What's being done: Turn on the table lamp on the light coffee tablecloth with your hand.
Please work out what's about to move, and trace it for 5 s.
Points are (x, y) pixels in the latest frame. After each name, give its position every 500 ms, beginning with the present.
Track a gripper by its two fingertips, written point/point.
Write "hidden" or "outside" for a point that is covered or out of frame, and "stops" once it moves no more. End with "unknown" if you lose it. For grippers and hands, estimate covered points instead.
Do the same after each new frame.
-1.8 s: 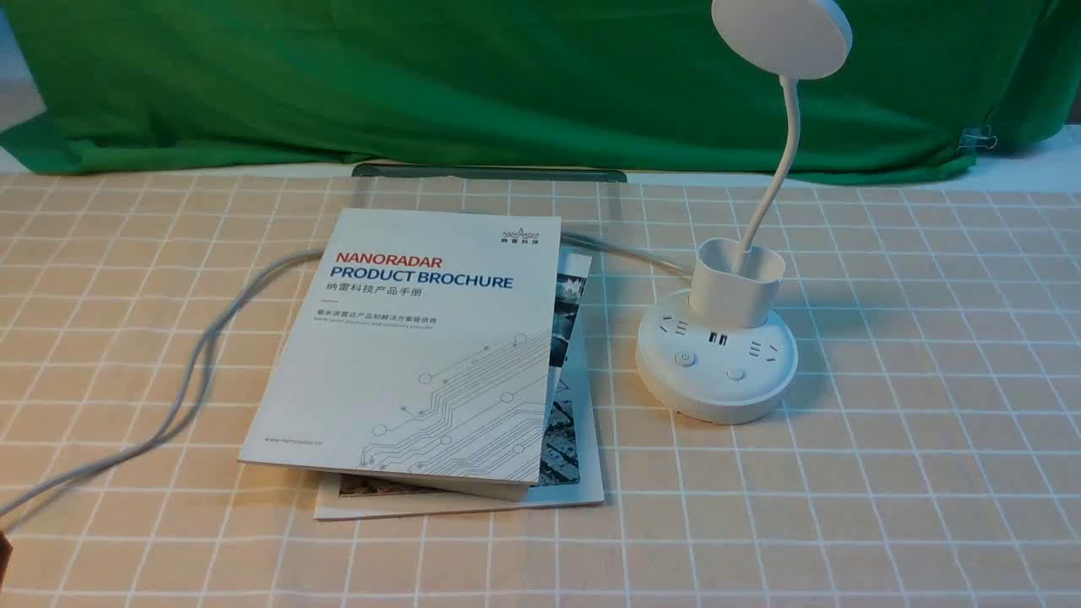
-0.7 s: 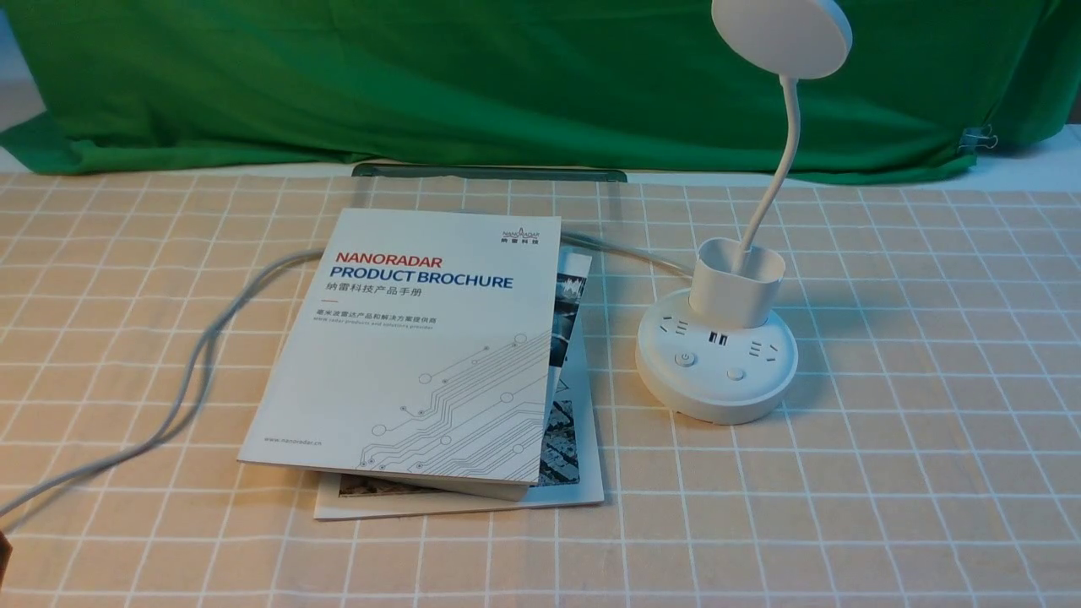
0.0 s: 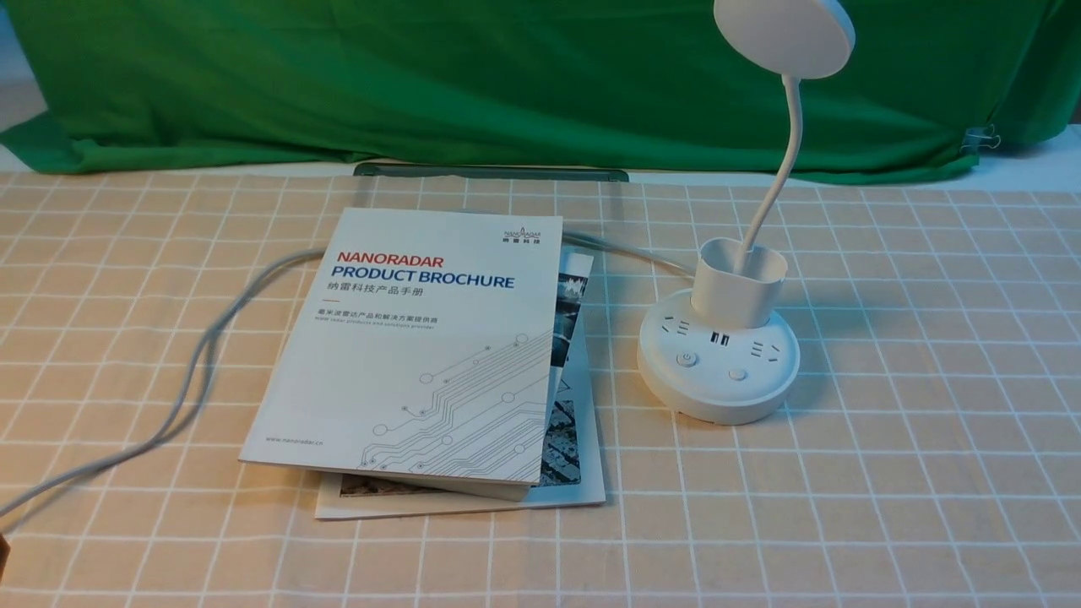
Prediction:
black robot gripper: outside outside (910, 400)/(909, 355) (809, 389)/(821, 339) (725, 383)/(749, 329) (712, 396)/(737, 342) (707, 389)/(732, 335) (703, 385)/(728, 330) (698, 384)/(724, 328) (711, 390)/(736, 334) (725, 397)/(748, 339)

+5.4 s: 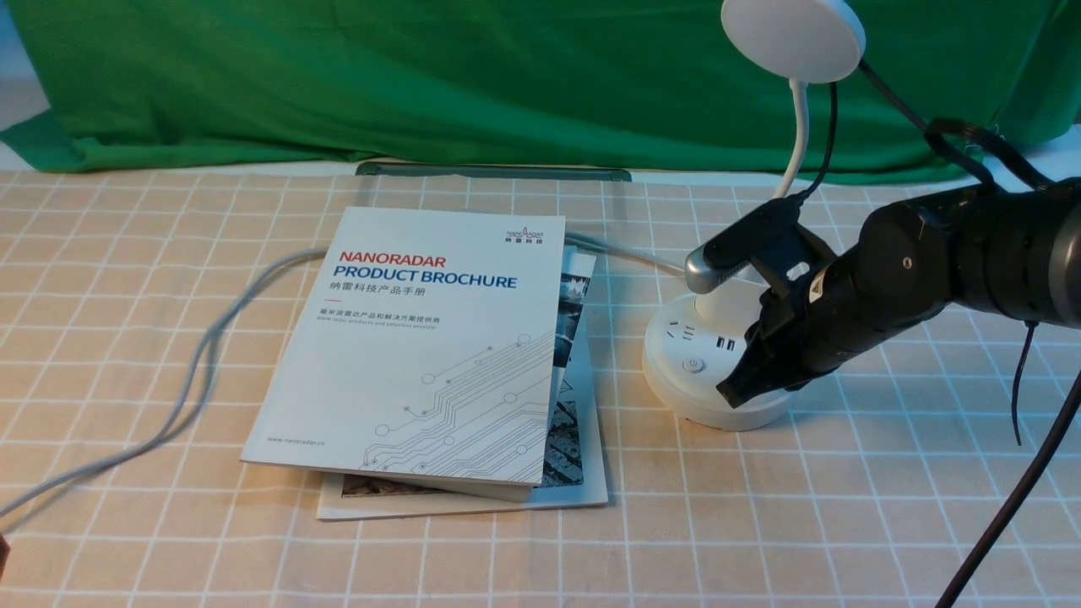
black robot gripper: (725, 395)/(748, 339) (720, 395)/(744, 339) (717, 397)/(741, 341) (777, 380)/(789, 322) (873, 351)/(868, 291) outside outside outside outside outside outside

